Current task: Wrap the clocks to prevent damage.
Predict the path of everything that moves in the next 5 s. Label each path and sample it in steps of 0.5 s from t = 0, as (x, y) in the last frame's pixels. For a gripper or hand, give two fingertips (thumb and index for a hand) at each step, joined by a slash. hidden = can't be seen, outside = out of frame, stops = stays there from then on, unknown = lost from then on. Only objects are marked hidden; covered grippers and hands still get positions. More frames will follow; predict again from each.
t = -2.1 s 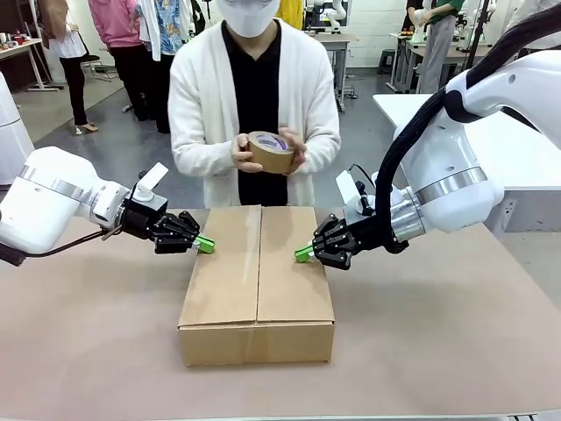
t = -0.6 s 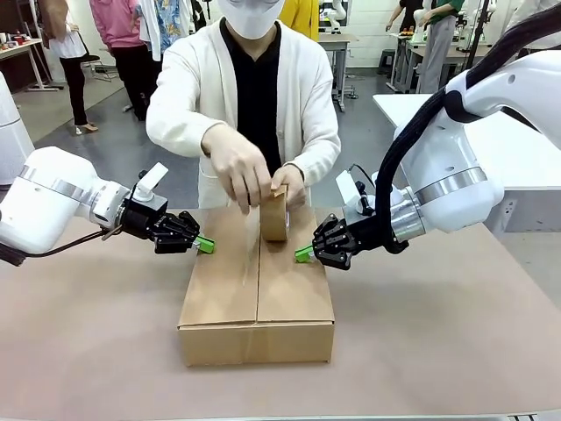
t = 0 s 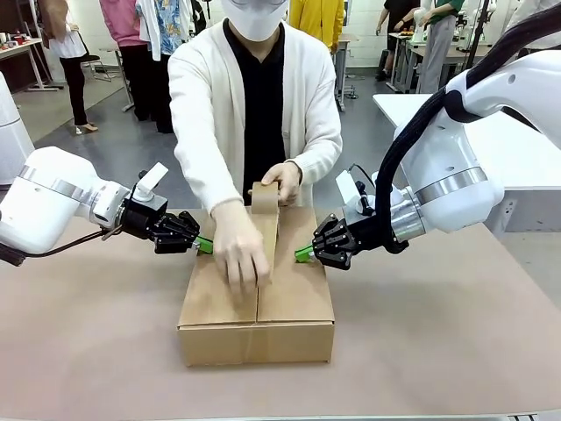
brown packing tape roll: (266, 203) (263, 214) (261, 217) (258, 207) (255, 195) (259, 186) (261, 182) (259, 198) (261, 206) stops
hand on the left: (267, 272)/(265, 285) (269, 314)/(264, 325) (269, 325)/(266, 338) (273, 320)/(265, 339) (279, 314)/(264, 339) (279, 314)/(264, 339) (279, 314)/(265, 339) (279, 315)/(265, 339) (280, 313)/(265, 339) (294, 283)/(282, 315) (267, 203)/(274, 219)
hand on the right: (264, 182)/(280, 198) (259, 198)/(277, 216) (258, 203)/(276, 221) (254, 190)/(271, 208) (249, 173)/(265, 190) (256, 168)/(268, 183) (259, 168)/(271, 181) (257, 189)/(267, 198) (259, 198)/(272, 203) stops

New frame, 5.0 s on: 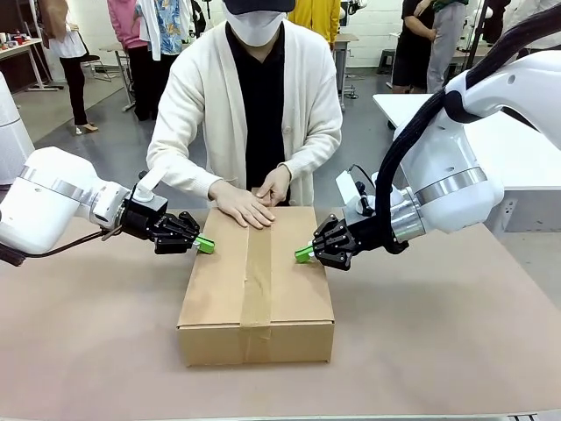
brown packing tape roll: (261, 207) hidden (452, 225) stops
cardboard box: (257, 286) (257, 286) (257, 286) (257, 286) (257, 286) (257, 286) (257, 286) (257, 286) (269, 261) (288, 220) (308, 178)
hand on the left: (267, 203)/(274, 219) (260, 204)/(270, 214) (233, 202)/(224, 209) (224, 206)/(218, 213) outside (209, 206)/(204, 217) (203, 207)/(198, 222) (203, 215)/(197, 237) (216, 202)/(210, 224) (234, 171)/(230, 192) (251, 140)/(249, 160)
hand on the right: (259, 196)/(271, 204) (351, 182)/(361, 191) (421, 207)/(432, 218) (399, 191)/(406, 203) outside (314, 205)/(322, 218) (326, 205)/(332, 225) (322, 212)/(328, 240) (317, 199)/(325, 226) (321, 167)/(330, 189) (324, 136)/(336, 153)
robot's left gripper: (214, 249)/(214, 248) (214, 249)/(214, 248) (214, 249)/(214, 248) (214, 249)/(214, 248) (214, 249)/(214, 248) (194, 241)/(194, 241) (119, 192)/(119, 191) (83, 183)/(83, 183) (75, 183)/(81, 172) (70, 178)/(75, 166) (66, 181)/(69, 169)
robot's right gripper: (297, 257)/(297, 258) (297, 257)/(297, 258) (297, 257)/(297, 258) (297, 257)/(297, 258) (297, 257)/(297, 258) (307, 239)/(307, 240) (375, 215)/(375, 215) (410, 186)/(410, 186) (416, 167)/(403, 187) (424, 160)/(403, 185) (428, 160)/(405, 188)

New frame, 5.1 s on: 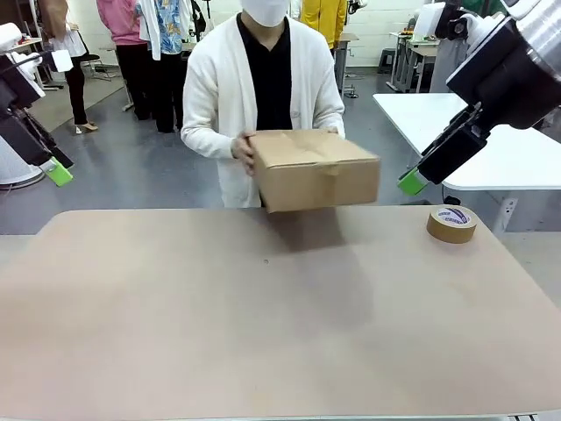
cardboard box: (312, 170) (363, 147) (415, 125) (462, 124) (492, 132) (494, 136) stops
hand on the left: (254, 133)/(253, 153) (321, 126)/(331, 141) (387, 118)/(409, 128) (444, 119)/(465, 129) (482, 123)/(500, 135) (479, 132)/(498, 142) (475, 135)/(493, 145) (475, 135)/(491, 146) stops
hand on the right: (325, 130)/(337, 146) (350, 116)/(360, 127) (374, 102)/(384, 109) (413, 100)/(421, 107) (448, 103)/(451, 110) (445, 110)/(447, 119) (440, 114)/(443, 124) stops
robot's left gripper: (66, 182)/(68, 170) (66, 183)/(68, 170) (60, 180)/(65, 167) (14, 154)/(41, 136) outside outside stops
robot's right gripper: (428, 161)/(406, 189) (429, 163)/(407, 191) (432, 155)/(416, 183) (478, 109)/(495, 136) (507, 123)/(529, 146) (505, 128)/(523, 150) (512, 132)/(530, 154) stops

